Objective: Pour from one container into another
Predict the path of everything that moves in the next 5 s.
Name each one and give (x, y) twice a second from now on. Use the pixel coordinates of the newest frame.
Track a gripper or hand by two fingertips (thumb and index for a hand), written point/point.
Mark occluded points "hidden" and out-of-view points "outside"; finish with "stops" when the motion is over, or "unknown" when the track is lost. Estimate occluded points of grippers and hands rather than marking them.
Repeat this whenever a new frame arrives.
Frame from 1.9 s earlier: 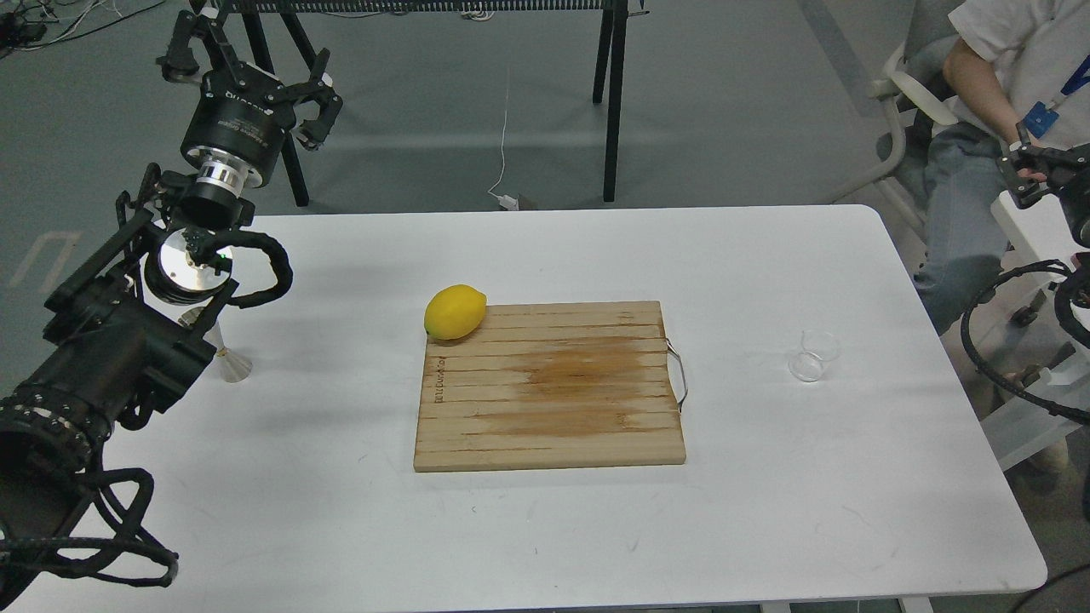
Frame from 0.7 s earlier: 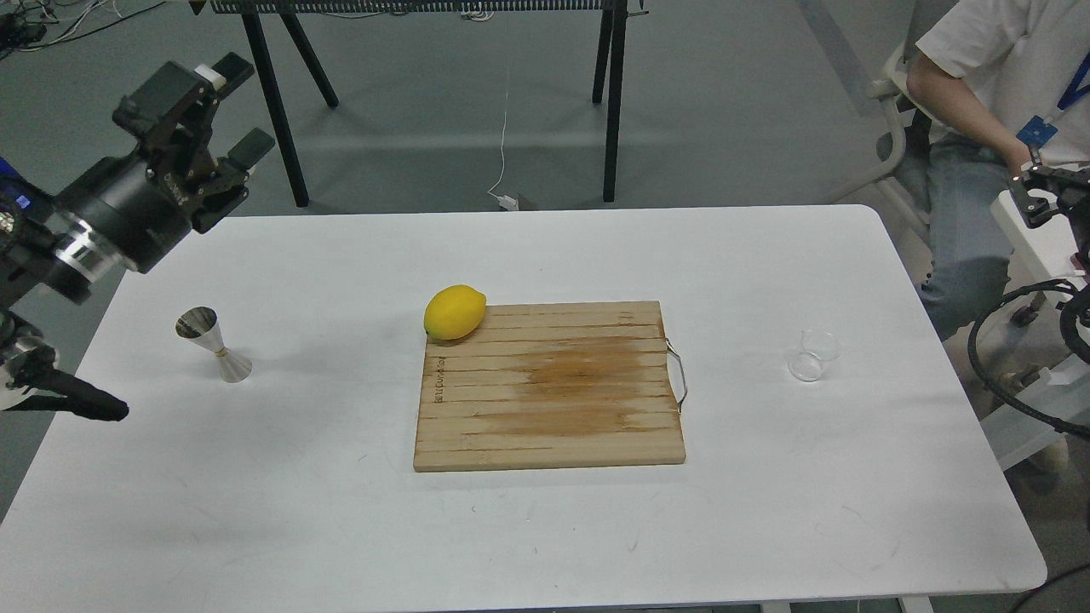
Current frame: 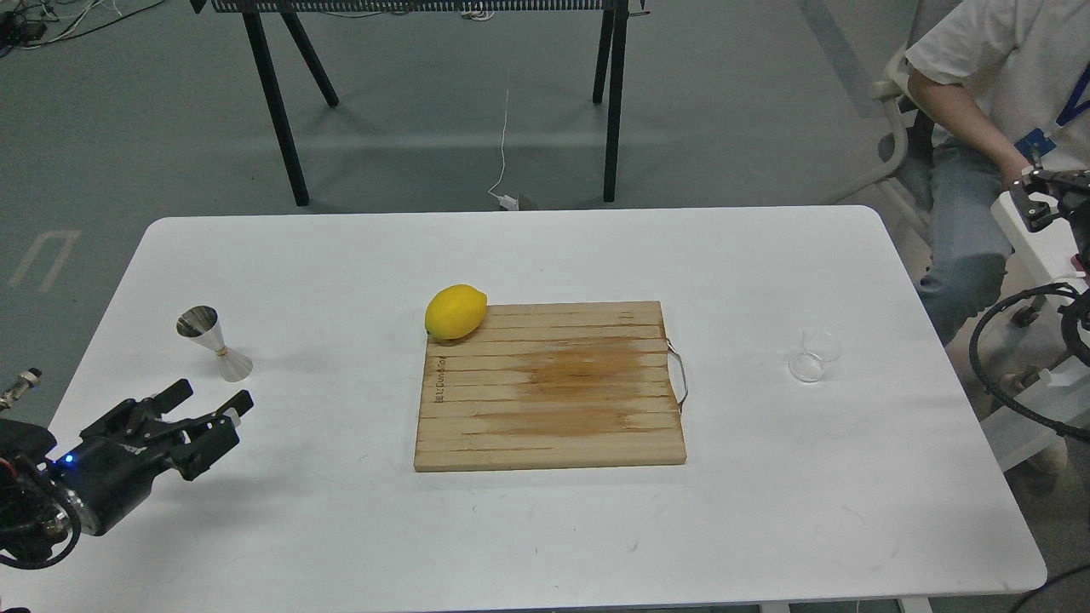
steel jigger: (215, 344) (215, 344) (215, 344) (219, 343) (230, 341) (242, 342) (296, 250) (499, 243) (577, 311) (581, 346) (570, 352)
human hand on the left: (1034, 177)/(1025, 198) (1011, 195)/(997, 220) (999, 189)/(988, 217) (1009, 190)/(997, 219) (1017, 189)/(1004, 215) (1013, 196)/(998, 222) stops
robot's left gripper: (250, 393)/(194, 381) (236, 379)/(178, 370) (244, 349)/(192, 343) (253, 343)/(212, 338) (253, 336)/(229, 334) (256, 346)/(254, 346) (285, 274)/(283, 273) (534, 238)/(533, 236) (604, 324)/(603, 322) (582, 364)/(581, 361) (581, 364)/(578, 356)
robot's right gripper: outside/(1041, 144) outside/(1041, 144) outside/(1042, 144) outside/(1036, 149) outside/(1038, 150) outside/(1057, 146) outside outside stops

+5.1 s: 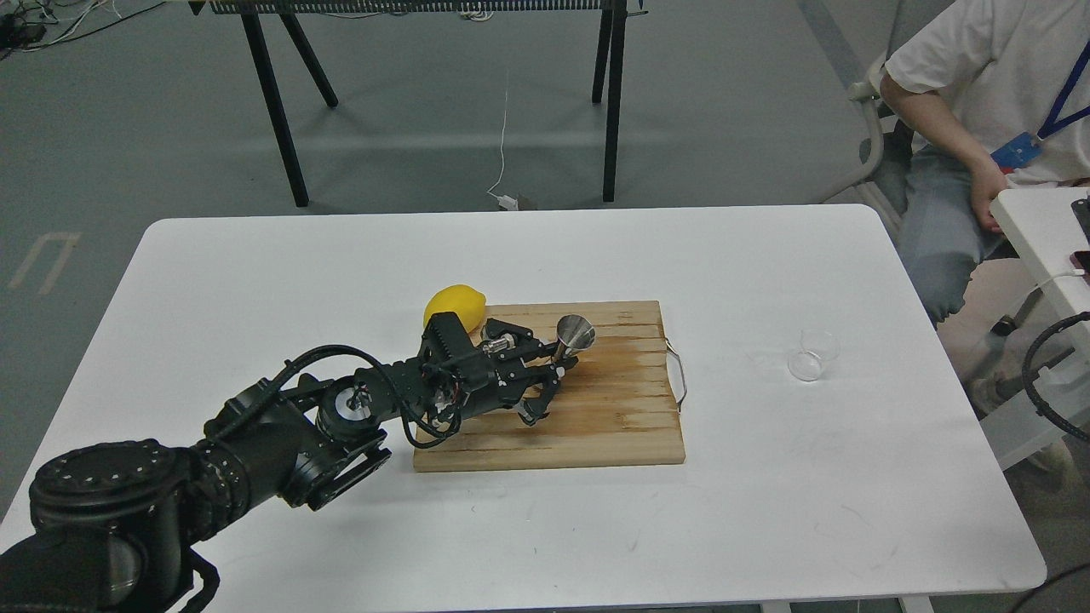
steel jigger: (565, 351) (564, 351) (545, 352) stops
robot's left gripper: (575, 363)/(570, 353) (576, 367)/(565, 347) (580, 382)/(557, 338) (585, 383)/(562, 337) (553, 378)/(529, 330) (516, 402)/(491, 353) (420, 253)/(377, 227) outside/(221, 35) (125, 8)/(214, 66) (157, 30)/(242, 83) (154, 37)/(238, 89)
robot's right gripper: outside outside outside outside outside outside outside outside outside/(1015, 253) (925, 343)/(849, 356) (889, 366)/(819, 376)

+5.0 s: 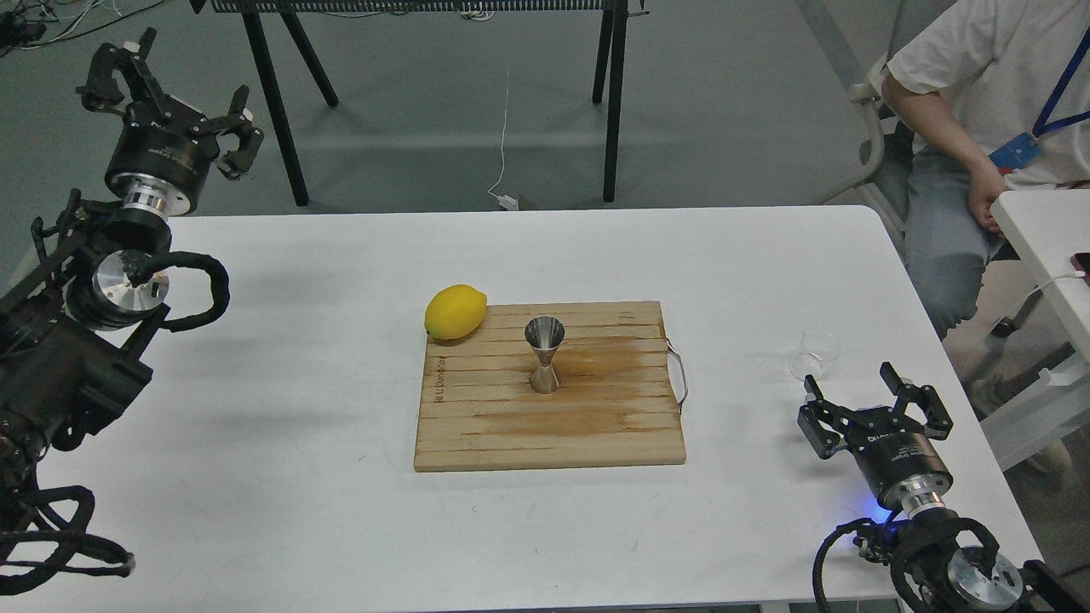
small clear glass beaker: (814, 356) (814, 356) (814, 356) (814, 356) (814, 356) (814, 356) (819, 354) (811, 337) (770, 274) (700, 261) (642, 256)
robot's left gripper: (154, 37)/(238, 89) (151, 46)/(235, 97) (141, 44)/(228, 94) (141, 45)/(227, 95) (144, 43)/(229, 93) (147, 42)/(233, 92) (145, 40)/(231, 90) (140, 38)/(227, 88) (134, 36)/(223, 85) stops
robot's right gripper: (888, 365)/(817, 375) (875, 355)/(807, 364) (866, 365)/(800, 373) (859, 351)/(796, 358) (849, 347)/(793, 353) (845, 345)/(792, 351) (835, 342)/(804, 346) (818, 328)/(802, 330) (770, 247)/(755, 253) (689, 243)/(676, 251) (632, 235)/(620, 245)

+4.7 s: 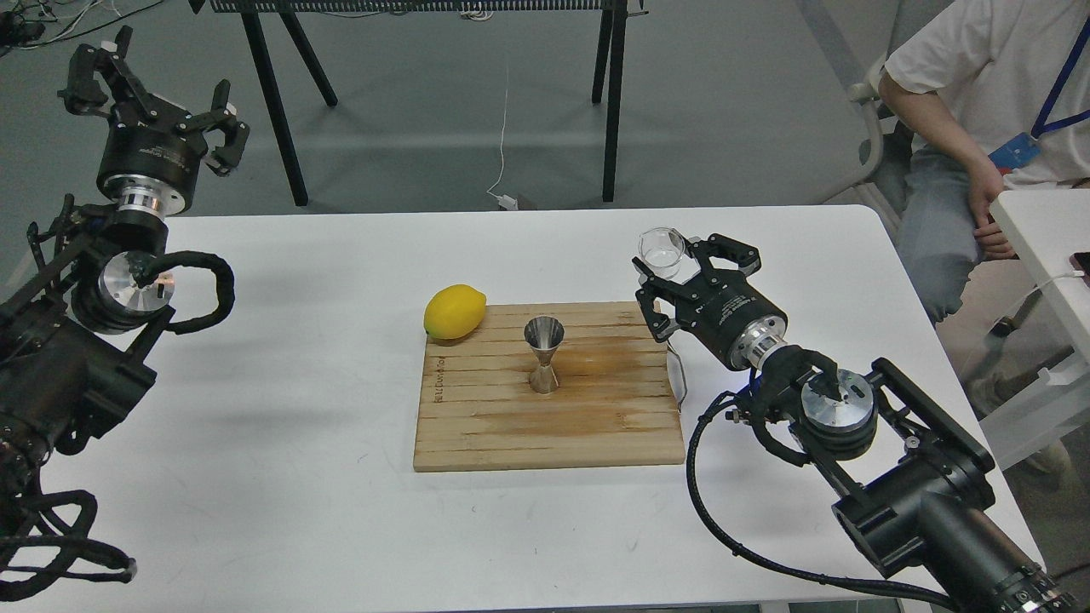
small clear glass beaker: (663, 254) (626, 258) (601, 261) (583, 267) (564, 273) (555, 279) (549, 284) (554, 283) (562, 279) (554, 273) (551, 264)
robot's right gripper: (661, 238)/(648, 247) (607, 242)/(596, 253) (598, 240)/(589, 253) (575, 248)/(568, 262) (559, 252)/(554, 266) (551, 257)/(548, 271) (548, 261)/(546, 275) (537, 260)/(537, 273) (559, 260)/(561, 272) (548, 254)/(551, 266) (557, 239)/(562, 250)

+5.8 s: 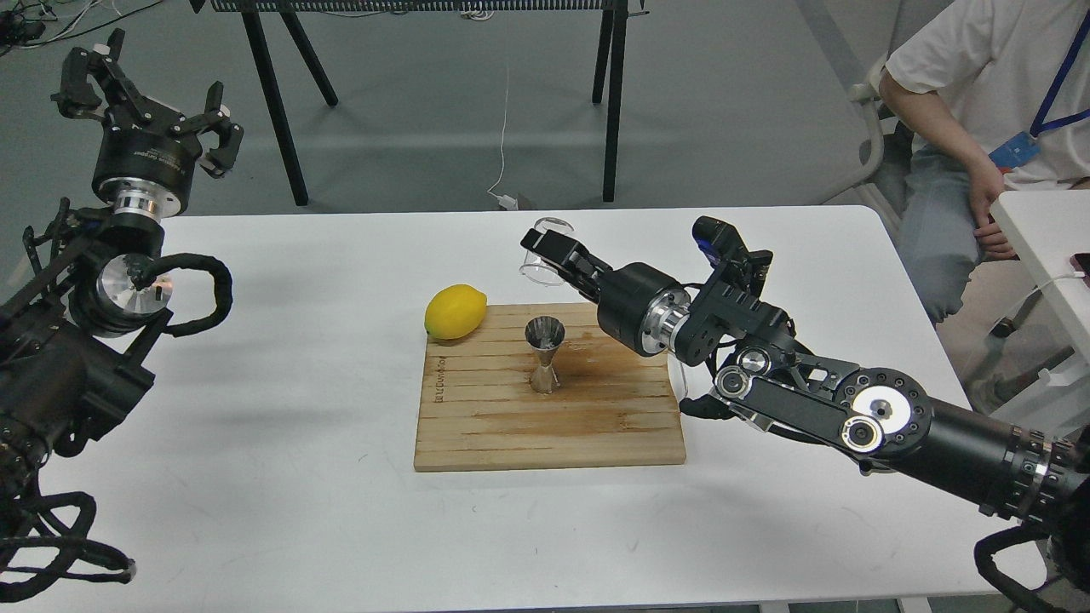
small clear glass beaker: (547, 250) (573, 254) (617, 251) (682, 282) (746, 317) (790, 349) (772, 351) (774, 351) (779, 349) (794, 347) (809, 345)
human hand on the left: (1005, 199)/(986, 228) (1004, 198)/(985, 227) (1002, 196)/(983, 224) (991, 191)/(970, 216) (979, 187)/(957, 208) (964, 183)/(938, 200) (917, 172)/(893, 188) (882, 160)/(858, 177) (895, 163)/(870, 180) (902, 164)/(877, 180) (907, 165)/(883, 180)
human hand on the right: (990, 225)/(976, 235) (990, 222)/(976, 232) (988, 217)/(975, 227) (976, 207)/(961, 219) (963, 197)/(946, 211) (945, 190)/(926, 204) (896, 179)/(879, 191) (861, 169)/(844, 179) (873, 170)/(858, 182) (880, 172)/(864, 184) (886, 173)/(869, 185)
robot's left gripper: (121, 38)/(211, 86) (126, 40)/(215, 88) (128, 39)/(217, 86) (157, 40)/(243, 88) (168, 40)/(253, 88) (169, 32)/(255, 81) (174, 36)/(258, 85) (174, 35)/(259, 83) (178, 36)/(262, 84) (181, 39)/(265, 86) (186, 41)/(269, 88)
robot's right gripper: (531, 244)/(539, 252) (534, 231)/(544, 237) (607, 231)/(610, 244) (740, 234)/(729, 247) (793, 292)/(779, 297) (787, 341)/(775, 344) (775, 343)/(757, 346) (790, 348)/(745, 355) (805, 340)/(749, 351) (813, 335)/(767, 344) (832, 335)/(775, 345)

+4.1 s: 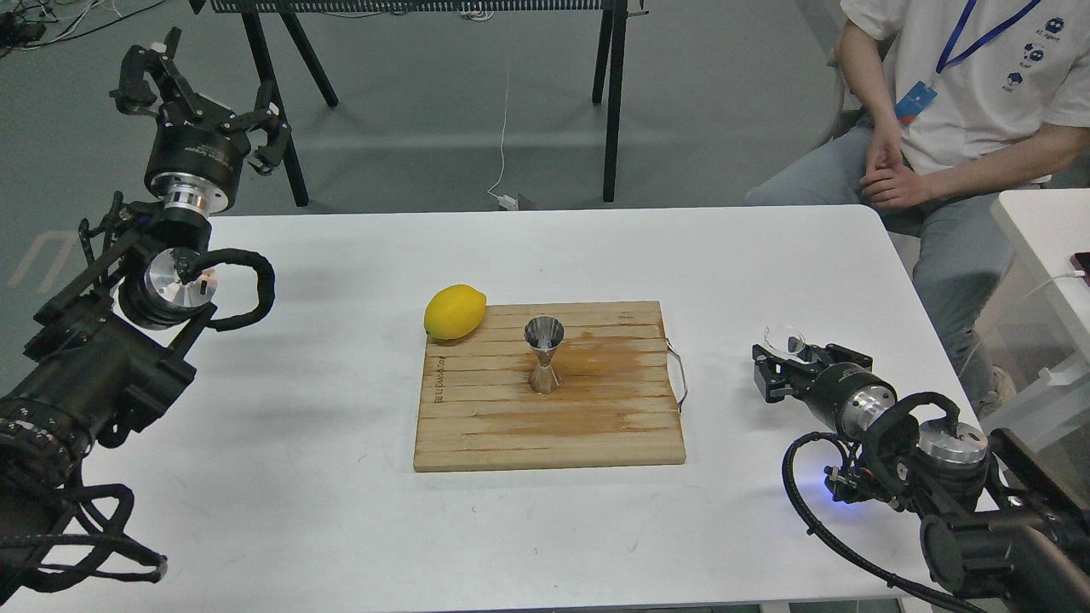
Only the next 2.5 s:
small clear glass beaker: (782, 349) (797, 347) (811, 344) (808, 342) (786, 344) (783, 342)
robot's right gripper: (809, 340)/(754, 351) (817, 336)/(767, 345) (833, 334)/(785, 342) (844, 331)/(782, 342) (847, 336)/(786, 346) (893, 294)/(824, 312)

